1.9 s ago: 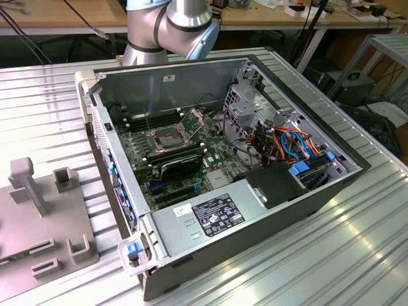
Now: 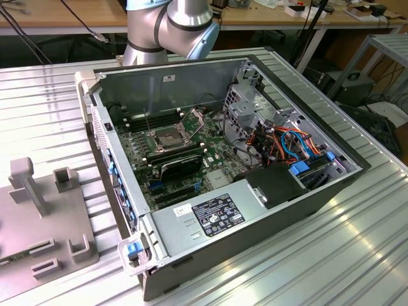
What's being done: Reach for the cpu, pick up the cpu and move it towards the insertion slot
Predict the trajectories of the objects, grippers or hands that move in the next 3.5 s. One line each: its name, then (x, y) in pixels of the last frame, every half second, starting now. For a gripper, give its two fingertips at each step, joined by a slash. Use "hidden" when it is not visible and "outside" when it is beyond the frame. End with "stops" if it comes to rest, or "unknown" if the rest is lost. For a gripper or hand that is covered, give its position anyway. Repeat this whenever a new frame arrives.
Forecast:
square silver CPU: hidden hidden hidden hidden (3, 117) (17, 119) (41, 118) (62, 117)
black two-finger gripper: outside outside outside outside (0, 125)/(19, 118) (0, 127)/(44, 120) (20, 126)/(68, 119) (40, 125)/(87, 117)

